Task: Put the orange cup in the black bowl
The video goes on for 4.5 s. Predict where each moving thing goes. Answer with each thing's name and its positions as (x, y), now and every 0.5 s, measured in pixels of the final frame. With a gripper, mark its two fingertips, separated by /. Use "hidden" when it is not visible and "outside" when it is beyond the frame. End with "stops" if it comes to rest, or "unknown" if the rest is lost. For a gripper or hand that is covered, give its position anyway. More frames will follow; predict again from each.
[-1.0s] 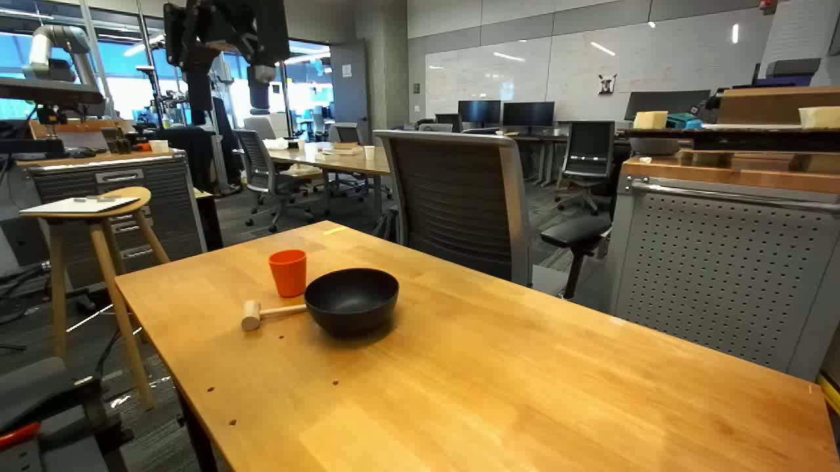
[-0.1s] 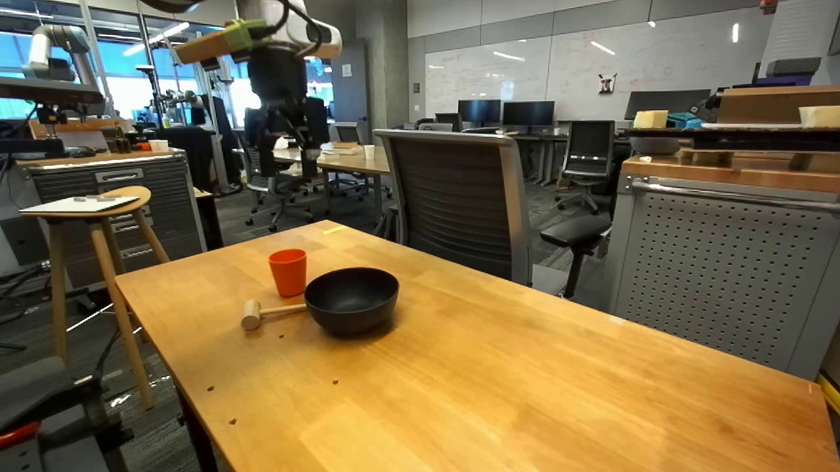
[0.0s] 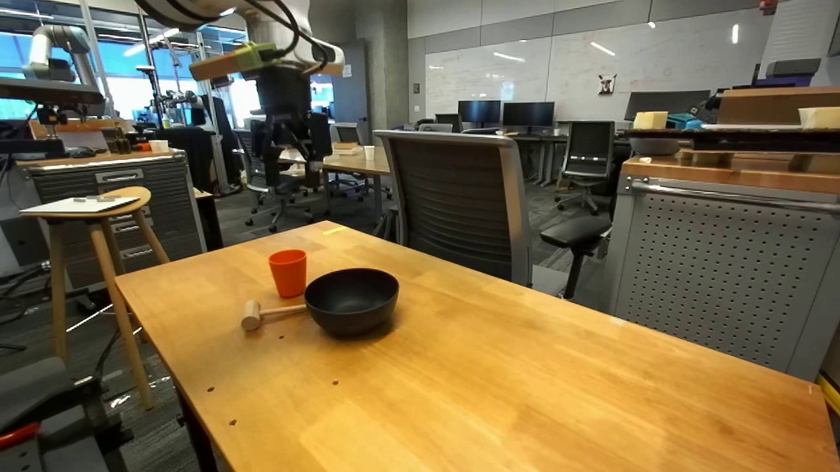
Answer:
orange cup: (289, 273) (289, 273) (289, 273) (289, 273) (289, 274) (290, 270) (331, 233) (370, 234) (350, 285) (348, 293)
gripper: (314, 186)/(276, 186) (331, 229)/(298, 225) (335, 254)/(306, 247) (322, 258)/(294, 247) (304, 276)/(289, 270) (296, 278)/(294, 277) (339, 237)/(337, 236) (379, 233)/(377, 232) (357, 286)/(355, 285) (364, 296)/(355, 289)

